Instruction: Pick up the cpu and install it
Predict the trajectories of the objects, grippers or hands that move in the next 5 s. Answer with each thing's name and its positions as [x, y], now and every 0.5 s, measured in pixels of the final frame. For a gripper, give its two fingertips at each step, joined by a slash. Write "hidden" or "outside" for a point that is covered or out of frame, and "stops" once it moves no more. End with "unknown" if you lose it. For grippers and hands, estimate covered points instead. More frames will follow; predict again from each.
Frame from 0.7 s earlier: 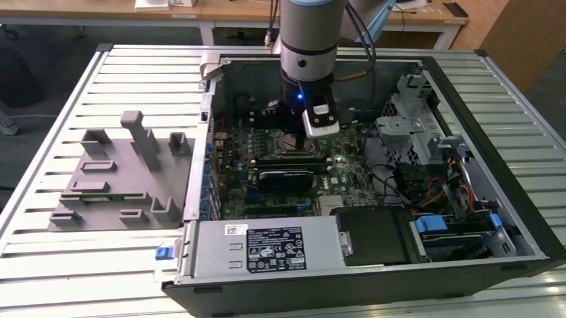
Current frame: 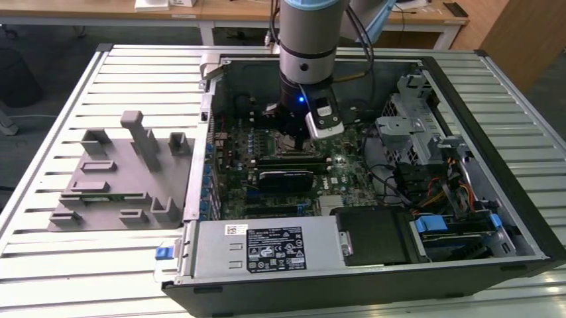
gripper: [298, 151]/[298, 150] [292, 153]/[292, 153] [287, 154]/[286, 154] [284, 156]/[284, 156] [282, 157]/[282, 157] [281, 159]/[280, 159] [279, 160]/[279, 160] [277, 161]/[277, 161] [275, 160]/[275, 160] stops

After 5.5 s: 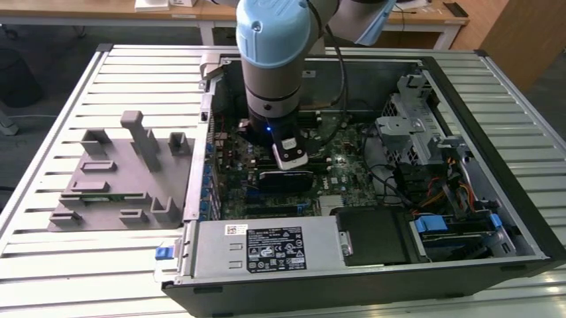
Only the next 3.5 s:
gripper: [273, 155]/[273, 155] [274, 150]/[273, 150] [274, 150]/[274, 150] [279, 150]/[278, 150] [290, 150]/[289, 150] [298, 149]/[298, 148] [299, 144]/[299, 144] [298, 142]/[297, 141]

